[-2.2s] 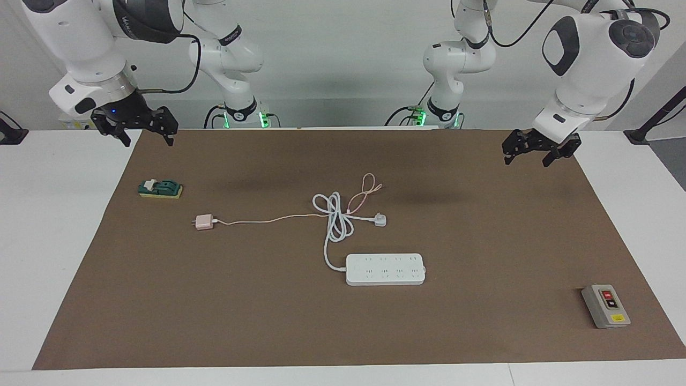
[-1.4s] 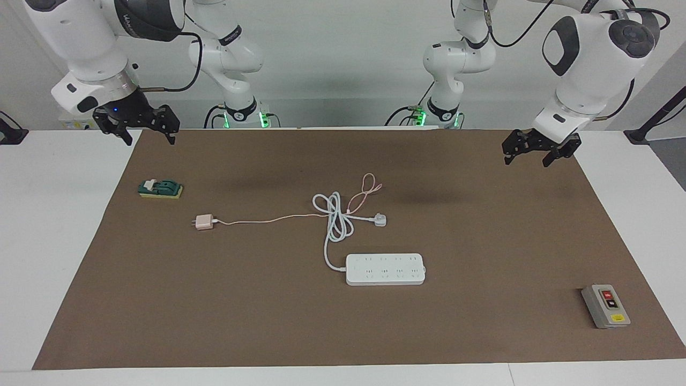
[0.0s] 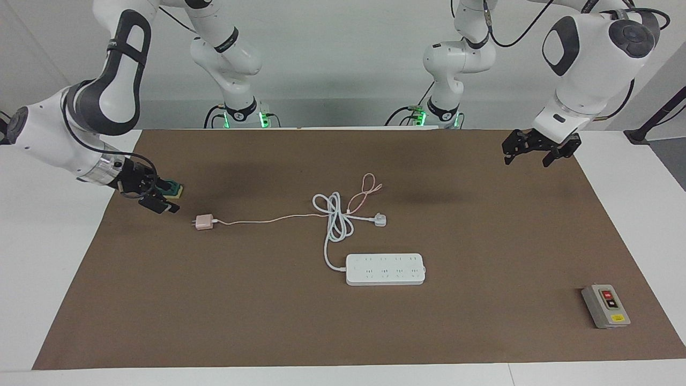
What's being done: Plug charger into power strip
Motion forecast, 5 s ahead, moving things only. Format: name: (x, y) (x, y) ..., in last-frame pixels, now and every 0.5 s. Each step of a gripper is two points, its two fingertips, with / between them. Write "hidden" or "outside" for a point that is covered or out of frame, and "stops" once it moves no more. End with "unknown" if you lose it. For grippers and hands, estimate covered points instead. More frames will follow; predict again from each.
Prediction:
pink charger: (204, 222) (204, 222) (204, 222) (204, 222) (204, 222) (204, 221) (206, 219) (221, 210) (256, 189) (305, 177) (349, 175)
robot's left gripper: (509, 161)/(544, 163) (509, 161)/(544, 163) (507, 161)/(542, 163) (505, 161)/(540, 164) (507, 161)/(542, 163) (506, 161)/(539, 164) (493, 158)/(521, 164) (474, 173)/(490, 183) (453, 181)/(458, 196) (421, 185)/(418, 204) (396, 174)/(388, 191)
robot's right gripper: (167, 188)/(175, 208) (184, 200)/(186, 223) (194, 208)/(194, 234) (197, 207)/(198, 233) (199, 208)/(200, 233) (201, 210)/(202, 233) (204, 216)/(206, 228) (210, 209)/(212, 222) (242, 186)/(245, 200) (301, 169)/(303, 185) (347, 168)/(350, 182)

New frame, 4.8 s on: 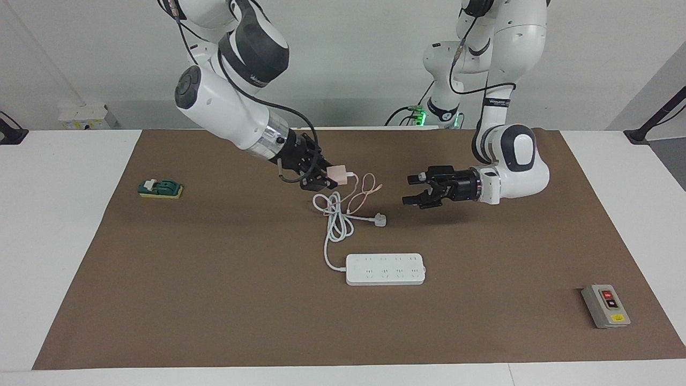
pink charger: (337, 175) (361, 175) (362, 179) (362, 179) (362, 179) (362, 179) (362, 179) (362, 179) (378, 187) (387, 192) (394, 201)
robot's left gripper: (407, 180)/(401, 199) (389, 164)/(380, 182) (371, 153)/(365, 172) (370, 161)/(365, 181) (367, 167)/(364, 186) (365, 170)/(363, 187) (364, 176)/(364, 183) (364, 176)/(364, 183) (378, 184)/(379, 191) (387, 189)/(392, 196) (384, 192)/(391, 200)
robot's right gripper: (332, 170)/(335, 184) (356, 170)/(358, 184) (356, 174)/(358, 188) (356, 174)/(358, 188) (357, 173)/(359, 188) (357, 173)/(359, 188) (357, 173)/(359, 188) (357, 173)/(359, 188) (349, 166)/(351, 196) (307, 176)/(304, 209) (278, 177)/(275, 208)

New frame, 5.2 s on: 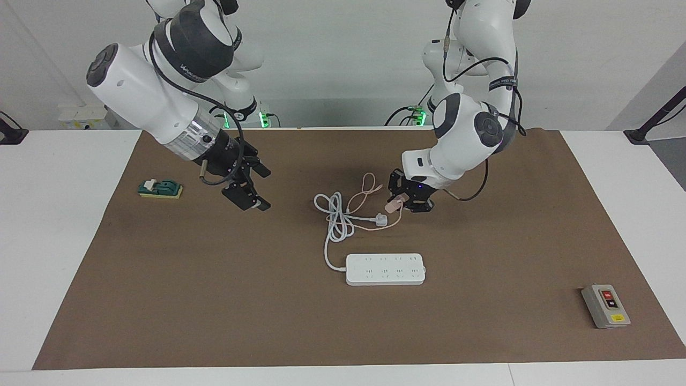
pink charger: (396, 204) (417, 230) (419, 251) (419, 255) (418, 257) (414, 255) stops
robot's left gripper: (390, 201)/(398, 208) (415, 228)/(422, 237) (420, 252)/(425, 262) (419, 255)/(423, 264) (417, 254)/(421, 264) (413, 252)/(416, 261) stops
robot's right gripper: (270, 176)/(269, 206) (214, 180)/(223, 205) (159, 185)/(184, 200) (121, 188)/(159, 194) (105, 182)/(147, 182) (113, 162)/(155, 161) (126, 153)/(165, 153) (129, 148)/(167, 148) (127, 149)/(165, 149) stops

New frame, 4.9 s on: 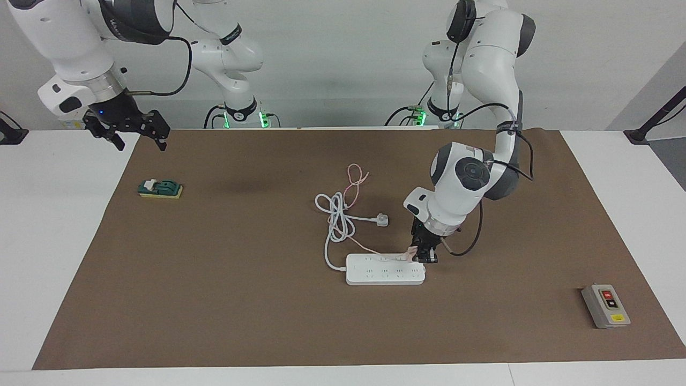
robot's left gripper: (413, 250)/(415, 260) (413, 250)/(414, 260) (412, 250)/(415, 260) (412, 251)/(415, 260) (411, 250)/(415, 260) (409, 234)/(421, 262) (428, 198)/(450, 225) (474, 151)/(507, 169) (496, 140)/(532, 146) (504, 140)/(540, 144) (506, 148)/(540, 150)

